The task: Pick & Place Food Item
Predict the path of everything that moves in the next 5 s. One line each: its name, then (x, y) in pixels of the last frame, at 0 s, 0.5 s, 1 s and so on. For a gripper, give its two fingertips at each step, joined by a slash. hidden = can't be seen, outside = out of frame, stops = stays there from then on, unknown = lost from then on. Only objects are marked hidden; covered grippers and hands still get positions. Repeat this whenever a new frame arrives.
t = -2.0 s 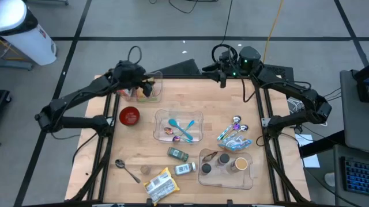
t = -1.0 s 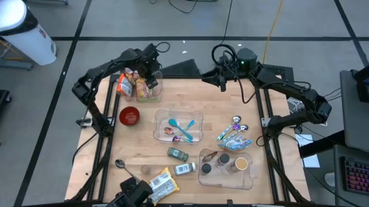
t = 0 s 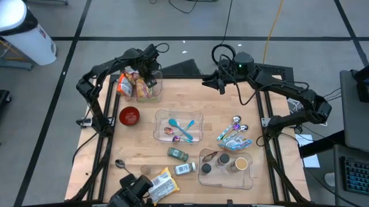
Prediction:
yellow and pink snack bag: (144, 89) (144, 89) (143, 89) (142, 89) (143, 89) (143, 89) (143, 89) (143, 89) (141, 88) (137, 86) (137, 85)
robot's left gripper: (147, 77)/(149, 81) (147, 79)/(148, 79) (145, 86)/(145, 86) (138, 81)/(138, 81) (141, 80)/(142, 81) (145, 77)/(147, 84) (146, 79)/(147, 85) (145, 80)/(146, 83) (142, 84)/(142, 84) (137, 79)/(137, 79) (136, 76)/(136, 76)

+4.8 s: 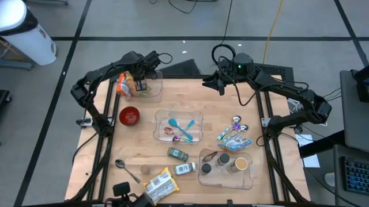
robot's left gripper: (136, 77)/(136, 77) (137, 75)/(137, 75) (135, 73)/(135, 73) (134, 75)/(135, 78) (133, 66)/(135, 74) (146, 59)/(152, 65) (158, 42)/(161, 48) (181, 59)/(182, 68) (165, 67)/(164, 77) (156, 86)/(154, 96) (147, 105)/(144, 114)

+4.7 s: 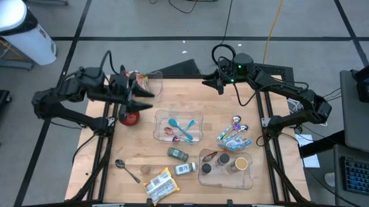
robot's left gripper: (155, 96)/(153, 106) (143, 111)/(139, 118) (146, 124)/(144, 131) (146, 123)/(144, 130) (147, 116)/(146, 123) (148, 106)/(148, 114) (153, 108)/(154, 114) (163, 108)/(165, 115) stops
robot's right gripper: (202, 82)/(203, 78) (201, 80)/(202, 78) (193, 80)/(194, 77) (200, 86)/(197, 81) (210, 100)/(211, 93) (224, 122)/(223, 116) (232, 127)/(230, 121) (233, 131)/(230, 126) (231, 131)/(229, 127) (229, 132)/(227, 127) (228, 129)/(228, 129)

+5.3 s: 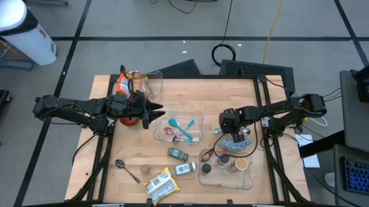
metal spoon with blue patterned handle: (228, 128) (223, 120) (218, 107) (210, 92) (205, 83) (206, 82) (208, 79) (214, 79) (210, 79) (200, 80) (193, 83)
robot's left gripper: (164, 106)/(166, 112) (164, 105)/(166, 111) (165, 93)/(167, 99) (180, 92)/(179, 90) (198, 94)/(196, 90) (201, 96)/(199, 93) (200, 93)/(199, 92) (199, 92)/(199, 92) (195, 85)/(194, 85) (179, 83)/(179, 83) (174, 86)/(174, 86)
robot's right gripper: (229, 129)/(228, 128) (223, 123)/(223, 122) (211, 100)/(211, 100) (209, 80)/(209, 80) (204, 83)/(204, 82) (204, 82)/(204, 81) (205, 80)/(205, 79) (202, 83)/(203, 80) (207, 80)/(208, 71) (215, 81)/(218, 71) (210, 91)/(212, 81)

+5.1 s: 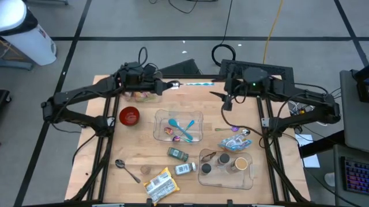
metal spoon with blue patterned handle: (191, 84) (188, 82) (189, 86) (189, 86) (190, 84) (191, 83) (186, 91) (179, 105) (171, 125) (174, 129) (175, 129)
robot's left gripper: (173, 85)/(173, 85) (169, 82)/(169, 82) (170, 86)/(170, 86) (171, 85)/(171, 85) (171, 85)/(171, 85) (172, 82)/(173, 83) (174, 75)/(176, 78) (167, 66)/(168, 69) (147, 63)/(146, 68) (145, 72)/(145, 76) (145, 74)/(146, 78)
robot's right gripper: (210, 92)/(211, 82) (204, 89)/(206, 80) (201, 88)/(203, 79) (202, 89)/(203, 81) (203, 87)/(203, 85) (203, 86)/(203, 84) (202, 90)/(202, 88) (195, 105)/(195, 104) (186, 126)/(186, 124) (185, 130)/(185, 128) (187, 130)/(188, 129)

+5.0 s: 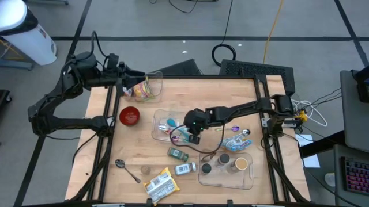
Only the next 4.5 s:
small iridescent purple spoon: (228, 129) (228, 129) (228, 129) (228, 129) (228, 129) (228, 129) (228, 129) (228, 129) (225, 125) (221, 119)
robot's left gripper: (145, 74)/(146, 78) (145, 74)/(146, 78) (145, 77)/(146, 81) (145, 78)/(145, 83) (145, 78)/(145, 83) (147, 78)/(148, 83) (151, 79)/(152, 83) (152, 81)/(153, 86) (152, 82)/(153, 87) (153, 87)/(153, 91)
robot's right gripper: (187, 130)/(188, 129) (187, 130)/(188, 126) (181, 125)/(183, 119) (205, 120)/(206, 113) (226, 129)/(226, 123) (225, 131)/(226, 126) (227, 131)/(228, 126) (226, 131)/(227, 129) (223, 129)/(223, 129) (211, 110)/(211, 110)

